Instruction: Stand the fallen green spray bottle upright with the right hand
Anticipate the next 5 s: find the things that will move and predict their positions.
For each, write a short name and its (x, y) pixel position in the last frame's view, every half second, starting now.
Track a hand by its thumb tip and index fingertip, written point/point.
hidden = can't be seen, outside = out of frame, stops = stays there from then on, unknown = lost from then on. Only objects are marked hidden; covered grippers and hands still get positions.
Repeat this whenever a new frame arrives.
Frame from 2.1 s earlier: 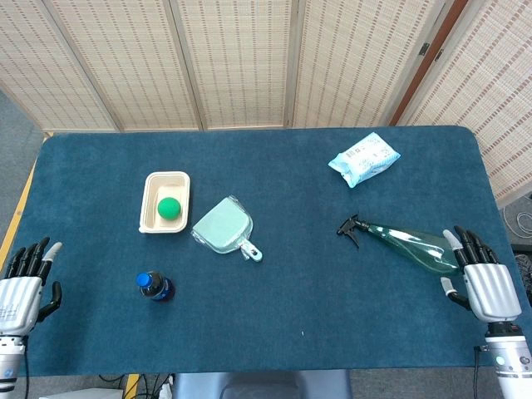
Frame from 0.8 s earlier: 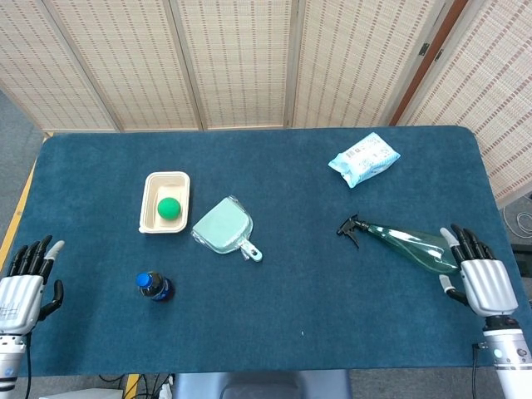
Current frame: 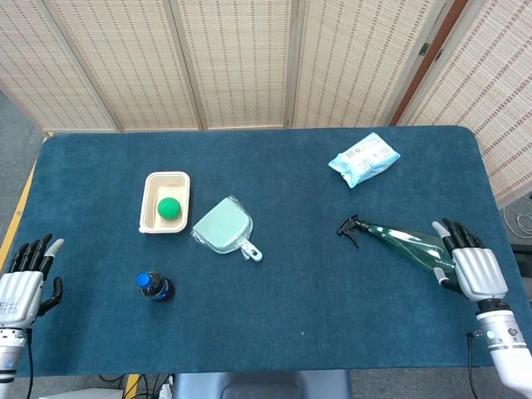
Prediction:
left robot hand: (58, 278)/(62, 240) (61, 279)/(66, 241) (61, 281)/(66, 243) (58, 280)/(63, 242) (54, 281)/(60, 243) (51, 283)/(58, 245) (46, 283)/(53, 245) stops
right robot hand: (436, 269)/(434, 223) (439, 275)/(435, 231) (436, 265)/(429, 222) (427, 260)/(417, 218) (415, 258)/(405, 217) (405, 253)/(394, 215) (394, 252)/(384, 215) (390, 254)/(380, 218) stops

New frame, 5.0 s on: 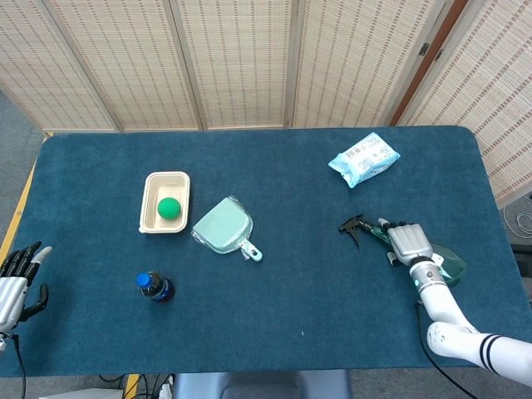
green spray bottle: (414, 250) (412, 249) (411, 246) (404, 243) (400, 241) (388, 238) (388, 236) (387, 240) (381, 245) (377, 249) (357, 252)
left robot hand: (44, 285)/(51, 248) (44, 285)/(50, 248) (47, 284)/(54, 247) (52, 283)/(60, 245) (59, 283)/(67, 246) (59, 285)/(67, 249) (61, 286)/(69, 249) (61, 287)/(70, 251) (58, 289)/(67, 254) stops
right robot hand: (389, 254)/(380, 219) (387, 252)/(378, 220) (386, 251)/(377, 217) (381, 248)/(372, 211) (381, 248)/(374, 208) (376, 249)/(372, 207) (378, 247)/(382, 204) (377, 252)/(383, 210) (375, 255)/(385, 213) (377, 260)/(389, 219) (358, 263)/(368, 223)

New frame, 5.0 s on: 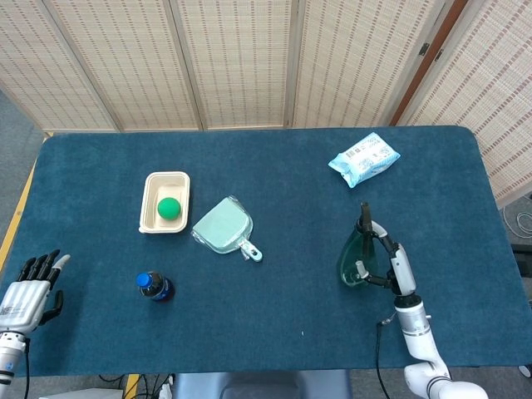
green spray bottle: (357, 252) (352, 257) (356, 266) (361, 271) (364, 273) (368, 275) (370, 275) (367, 273) stops
left robot hand: (60, 291)/(68, 256) (61, 293)/(69, 258) (67, 295)/(76, 261) (73, 297)/(81, 262) (74, 296)/(83, 261) (75, 295)/(85, 260) (76, 294)/(85, 259) (77, 294)/(86, 259) (76, 293)/(86, 259) (82, 290)/(91, 254) (79, 286)/(87, 249)
right robot hand: (358, 263)/(368, 223) (353, 268)/(360, 227) (358, 278)/(363, 237) (362, 285)/(367, 244) (365, 287)/(371, 246) (368, 289)/(378, 246) (367, 290)/(381, 245) (371, 294)/(391, 248) (370, 298)/(388, 250) (401, 300)/(425, 253) (429, 298)/(445, 250)

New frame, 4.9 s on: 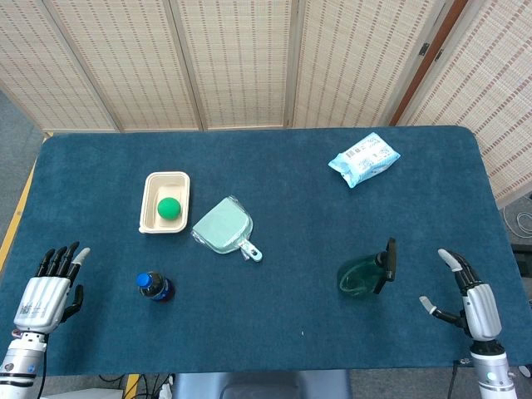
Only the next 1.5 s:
right robot hand: (421, 298)/(440, 251) (458, 294)/(465, 245) (464, 297)/(473, 248) (462, 296)/(470, 247)

